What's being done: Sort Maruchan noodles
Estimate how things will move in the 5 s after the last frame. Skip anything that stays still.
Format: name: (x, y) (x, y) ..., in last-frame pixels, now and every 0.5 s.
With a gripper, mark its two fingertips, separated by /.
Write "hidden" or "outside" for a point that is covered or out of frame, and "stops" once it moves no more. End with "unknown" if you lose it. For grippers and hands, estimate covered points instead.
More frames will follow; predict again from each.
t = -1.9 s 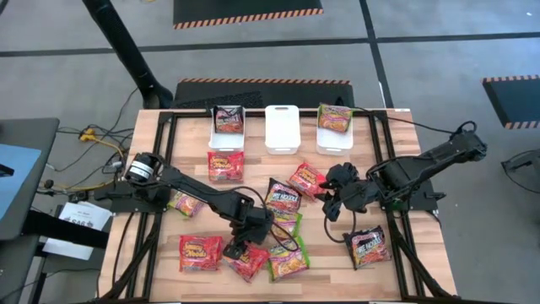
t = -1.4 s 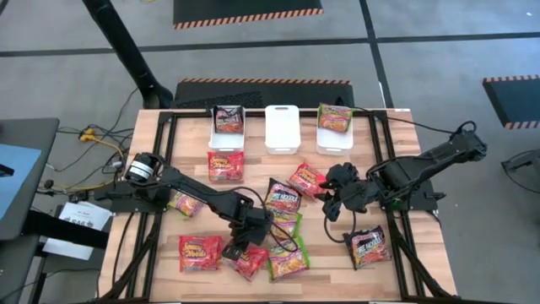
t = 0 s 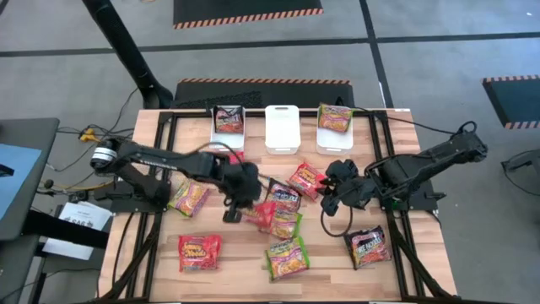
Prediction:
red noodle packet: (257, 214) (262, 165) (268, 119) (270, 95) (268, 92) (267, 94) (265, 95) (264, 97) (264, 99) (268, 102) (282, 103)
robot's left gripper: (254, 206)/(254, 206) (262, 159)/(262, 159) (265, 111)/(265, 111) (262, 86)/(262, 86) (262, 87)/(262, 87) (262, 88)/(262, 88) (262, 89)/(262, 89) (261, 89)/(261, 89) (260, 88)/(260, 88) (257, 78)/(259, 81) (252, 74)/(253, 76)
robot's right gripper: (315, 190)/(320, 182) (313, 173)/(319, 167) (313, 144)/(321, 139) (317, 131)/(324, 126) (309, 121)/(316, 116) (305, 95)/(310, 89) (285, 93)/(287, 86) (270, 89)/(271, 82) (267, 92)/(267, 91) (276, 91)/(276, 90) (291, 95)/(291, 95)

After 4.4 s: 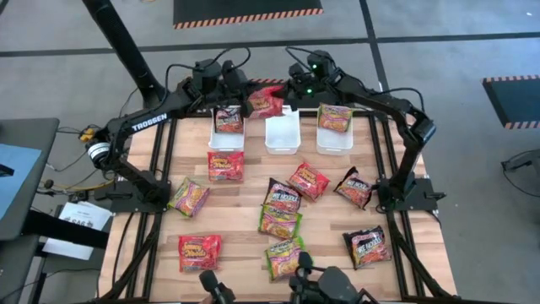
red noodle packet: (265, 102) (283, 101) (280, 106) (278, 106) (279, 110) (279, 111) (279, 113) (278, 112) (272, 118) (275, 118) (277, 119)
robot's left gripper: (259, 83)/(260, 85) (252, 74)/(254, 76) (252, 76)/(253, 78) (251, 76)/(253, 78) (251, 76)/(253, 78) (251, 76)/(253, 78) (251, 76)/(253, 78) (252, 76)/(253, 78) (251, 77)/(252, 79) (251, 77)/(252, 80) (248, 80)/(249, 82)
robot's right gripper: (272, 93)/(272, 93) (290, 94)/(291, 94) (285, 101)/(285, 101) (284, 99)/(284, 99) (283, 100)/(286, 98) (285, 105)/(288, 102) (285, 105)/(285, 105) (286, 103)/(286, 103) (283, 111)/(285, 111) (286, 109)/(292, 107) (285, 104)/(292, 99)

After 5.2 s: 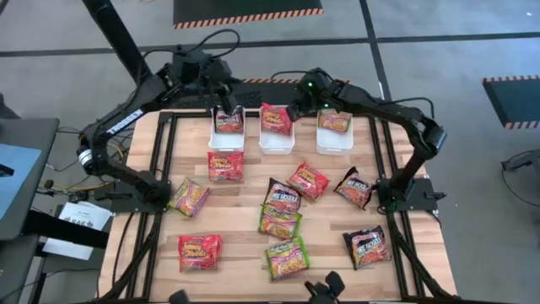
green noodle packet: (280, 223) (280, 223) (280, 223) (280, 223) (280, 223) (280, 223) (280, 227) (279, 225) (278, 216) (276, 198) (281, 158)
robot's left gripper: (241, 82)/(242, 84) (220, 108)/(221, 110) (220, 124)/(221, 130) (215, 160)/(214, 166) (211, 183)/(209, 191) (210, 187)/(208, 195) (210, 185)/(209, 194) (211, 183)/(210, 192) (211, 183)/(210, 192) (211, 183)/(210, 192) (214, 169)/(214, 179)
robot's right gripper: (288, 107)/(295, 102) (290, 132)/(295, 126) (285, 171)/(289, 166) (288, 205)/(293, 198) (287, 220)/(292, 210) (285, 221)/(290, 210) (286, 225)/(290, 217) (286, 225)/(286, 224) (281, 219)/(281, 218) (281, 199)/(282, 199) (293, 162)/(293, 161)

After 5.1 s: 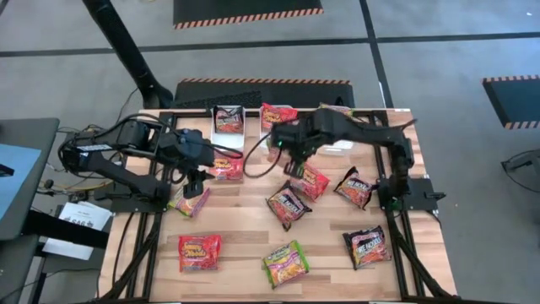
green noodle packet: (283, 150) (309, 127) (333, 120) (335, 120) (333, 125) (332, 129) stops
robot's left gripper: (214, 167)/(215, 176) (215, 151)/(217, 160) (214, 137)/(217, 146) (215, 127)/(219, 134) (215, 125)/(219, 133) (215, 125)/(219, 133) (215, 125)/(219, 133) (201, 137)/(207, 146) (203, 162)/(207, 171) (199, 198)/(200, 208) (199, 222)/(199, 233)
robot's right gripper: (296, 153)/(296, 153) (321, 124)/(321, 124) (343, 117)/(343, 117) (341, 115)/(341, 115) (336, 118)/(337, 117) (334, 120)/(338, 116) (332, 109)/(336, 105) (327, 116)/(333, 109) (333, 130)/(340, 122) (329, 148)/(335, 140) (324, 166)/(330, 156)

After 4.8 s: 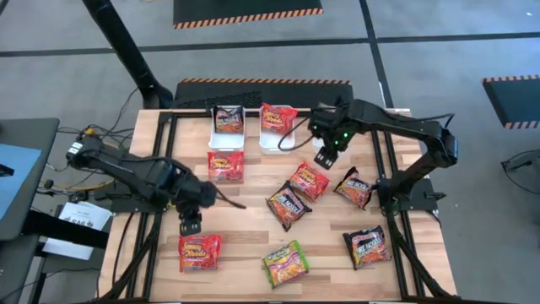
red noodle packet: (199, 253) (199, 253) (199, 253) (199, 253) (199, 253) (201, 258) (205, 266) (208, 261) (215, 250) (226, 233) (235, 214)
robot's left gripper: (199, 213)/(200, 224) (201, 231)/(201, 242) (200, 237)/(201, 247) (200, 243)/(202, 253) (197, 243)/(200, 252) (197, 241)/(199, 251) (200, 250)/(202, 259) (206, 254)/(206, 254) (216, 243)/(216, 243) (225, 228)/(225, 228) (234, 210)/(234, 210)
robot's right gripper: (325, 159)/(332, 150) (324, 174)/(329, 164) (322, 178)/(327, 168) (319, 178)/(324, 167) (319, 177)/(324, 167) (318, 177)/(322, 167) (316, 177)/(321, 167) (314, 177)/(320, 167) (313, 175)/(318, 165) (310, 175)/(315, 165) (305, 183)/(308, 172)

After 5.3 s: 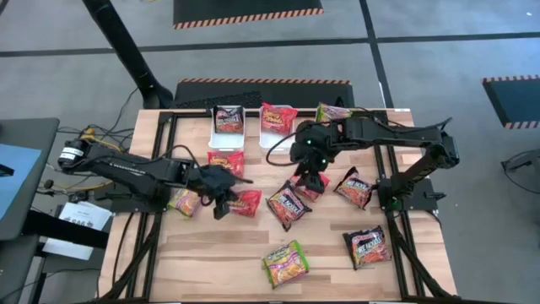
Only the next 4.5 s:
red noodle packet: (240, 202) (251, 183) (256, 174) (258, 170) (258, 168) (259, 165) (265, 144) (271, 125) (275, 122) (276, 122)
robot's left gripper: (239, 198)/(239, 198) (249, 180)/(249, 180) (254, 169)/(254, 169) (255, 166)/(255, 166) (255, 160)/(255, 160) (255, 155)/(256, 158) (254, 131)/(255, 135) (252, 126)/(254, 130) (250, 123)/(252, 127) (250, 122)/(252, 126)
robot's right gripper: (295, 186)/(294, 176) (282, 170)/(282, 160) (273, 168)/(274, 158) (266, 168)/(267, 159) (266, 165)/(266, 164) (267, 161)/(267, 161) (272, 144)/(272, 144) (281, 120)/(281, 120) stops

